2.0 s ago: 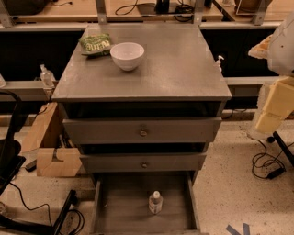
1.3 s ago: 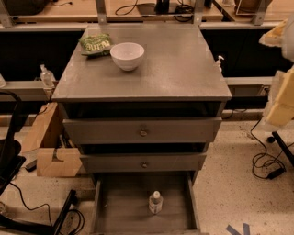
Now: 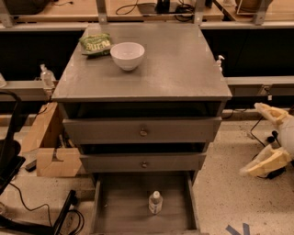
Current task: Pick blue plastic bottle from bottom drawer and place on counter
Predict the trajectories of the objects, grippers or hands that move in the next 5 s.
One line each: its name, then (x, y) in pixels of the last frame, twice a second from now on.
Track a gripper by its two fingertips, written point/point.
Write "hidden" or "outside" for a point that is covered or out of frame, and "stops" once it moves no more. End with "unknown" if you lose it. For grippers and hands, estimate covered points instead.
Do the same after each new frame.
robot gripper: (255, 105)/(241, 173) (250, 113)/(236, 181) (243, 121)/(231, 187) (234, 137)/(224, 199) (224, 153)/(215, 208) (215, 162)/(208, 214) (208, 168)/(201, 217) (204, 169)/(198, 216) (195, 170)/(190, 215) (185, 175)/(182, 219) (174, 179)/(173, 222)

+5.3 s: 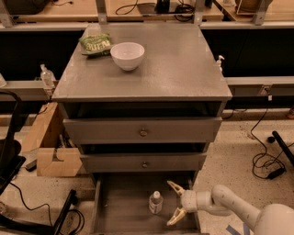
clear plastic bottle with white cap: (156, 202) (156, 202) (154, 203) (152, 205) (150, 207) (153, 199) (160, 196) (167, 195) (170, 191) (177, 173) (185, 148)
robot gripper: (168, 182)/(167, 224) (157, 186)/(157, 221) (150, 189)/(152, 218) (147, 193)/(148, 216) (143, 196)/(145, 213) (146, 188)/(147, 205) (153, 182)/(153, 201) (160, 179)/(158, 199) (162, 174)/(160, 194) (170, 155)/(169, 174) (178, 129)/(175, 147)

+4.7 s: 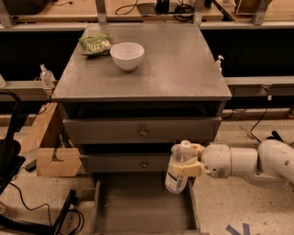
clear plastic bottle with white cap: (180, 168) (188, 138) (195, 106) (198, 84) (197, 79) (197, 53) (195, 35) (193, 40) (191, 47) stops
robot gripper: (173, 148)/(171, 168) (181, 119)/(178, 136) (187, 87)/(182, 101) (190, 66)/(185, 77) (189, 62)/(184, 73) (189, 37)/(184, 46) (188, 20)/(183, 27) (187, 25)/(182, 32) (184, 32)/(180, 40) stops

